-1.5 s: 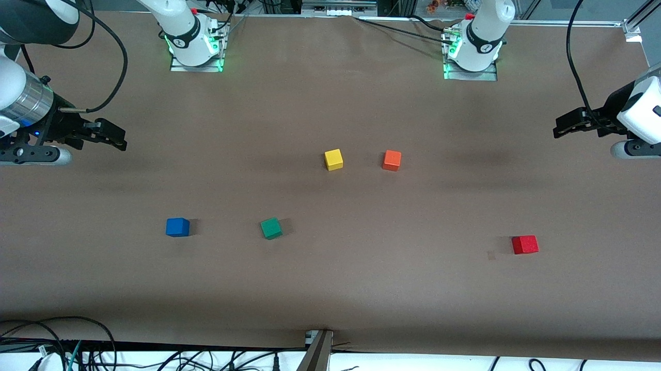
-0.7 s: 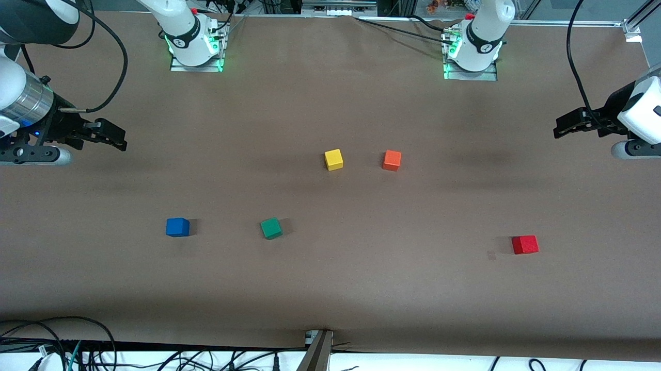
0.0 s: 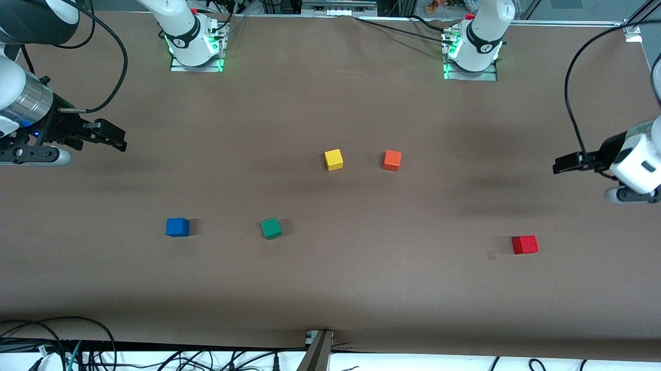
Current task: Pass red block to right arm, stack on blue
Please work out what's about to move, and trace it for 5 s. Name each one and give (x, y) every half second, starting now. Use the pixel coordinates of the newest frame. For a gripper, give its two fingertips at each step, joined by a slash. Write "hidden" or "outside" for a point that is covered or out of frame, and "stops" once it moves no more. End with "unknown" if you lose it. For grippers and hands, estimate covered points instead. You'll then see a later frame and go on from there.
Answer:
red block: (525, 244) (525, 244) (525, 244) (525, 244) (525, 244) (525, 244) (525, 244) (524, 245) (520, 257) (463, 252) (395, 232)
robot's left gripper: (554, 170)/(592, 168) (533, 205)/(566, 203) (523, 230)/(553, 227) (515, 243)/(543, 240) (509, 244)/(536, 240) (511, 247)/(537, 244) (511, 247)/(538, 244) (515, 246)/(532, 246) (519, 255)/(537, 260) (465, 250)/(481, 262) (380, 219)/(393, 237)
robot's right gripper: (83, 147)/(123, 148) (83, 147)/(123, 148) (83, 148)/(123, 148) (83, 148)/(123, 149) (83, 148)/(123, 149) (83, 148)/(122, 149) (83, 148)/(122, 150) (83, 149)/(122, 150) (83, 149)/(122, 151) (84, 155)/(123, 155) (122, 167)/(160, 165)

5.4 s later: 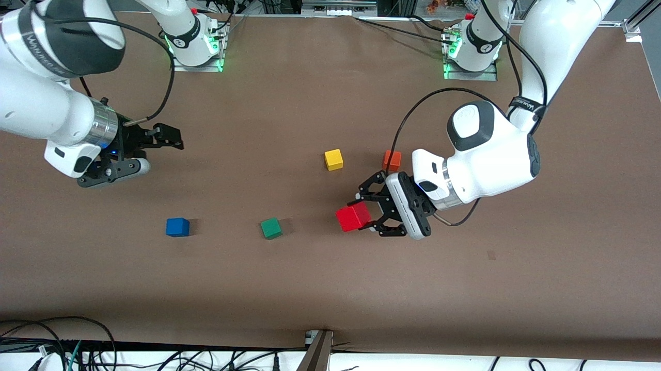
red block: (353, 216) (329, 200) (303, 190) (291, 188) (280, 186) (270, 185) (270, 188) (266, 187) (268, 189) (266, 189) (258, 193)
robot's left gripper: (350, 205)/(359, 226) (326, 187)/(334, 210) (301, 178)/(309, 201) (279, 173)/(288, 195) (275, 172)/(283, 195) (267, 171)/(276, 194) (266, 175)/(275, 198) (264, 174)/(273, 197) (265, 176)/(274, 199) (265, 176)/(274, 199) (271, 174)/(288, 212)
robot's right gripper: (145, 156)/(179, 147) (194, 164)/(209, 157) (235, 180)/(230, 184) (260, 187)/(245, 196) (269, 196)/(253, 202) (269, 192)/(251, 198) (269, 190)/(251, 195) (270, 190)/(254, 194) (270, 190)/(258, 194) (270, 191)/(259, 194) (261, 194)/(250, 198)

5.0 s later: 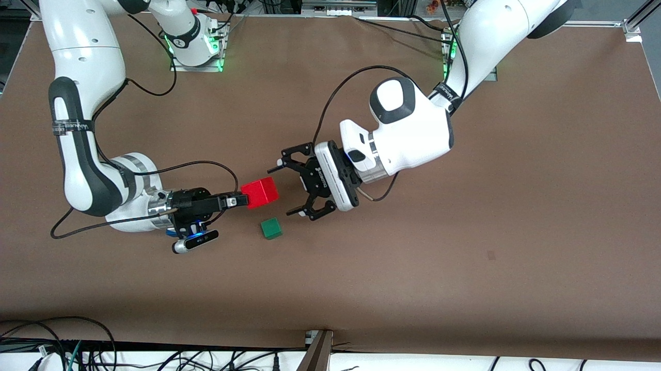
red block: (259, 193) (233, 195) (194, 187) (172, 192) (166, 208) (166, 221) (167, 225) stops
robot's left gripper: (270, 173)/(287, 211) (306, 184)/(319, 220) (368, 199)/(379, 228) (432, 204)/(448, 225) (496, 207)/(524, 226) (580, 185)/(623, 202) (583, 144)/(626, 149) (566, 134)/(608, 137) (566, 138)/(609, 141) stops
robot's right gripper: (262, 194)/(251, 198) (232, 200)/(227, 199) (187, 193)/(194, 188) (157, 198)/(173, 192) (154, 213)/(171, 209) (155, 225)/(172, 221) stops

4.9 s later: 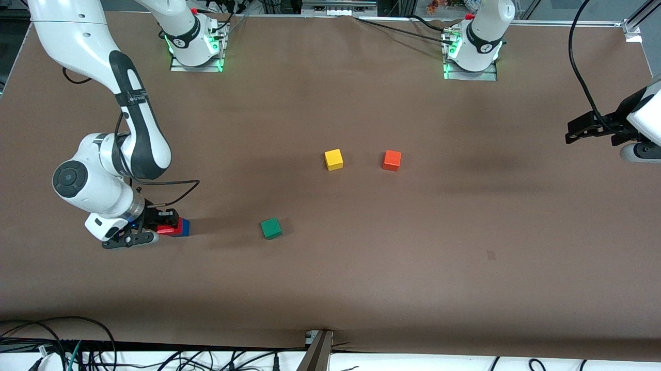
robot's right gripper: (158, 228)/(175, 226) (158, 228)/(175, 226) (158, 228)/(175, 226) (157, 228)/(174, 226) (150, 228)/(179, 225) (146, 229)/(175, 226) (140, 225)/(170, 223) (111, 190)/(146, 188) (85, 136)/(122, 135) stops

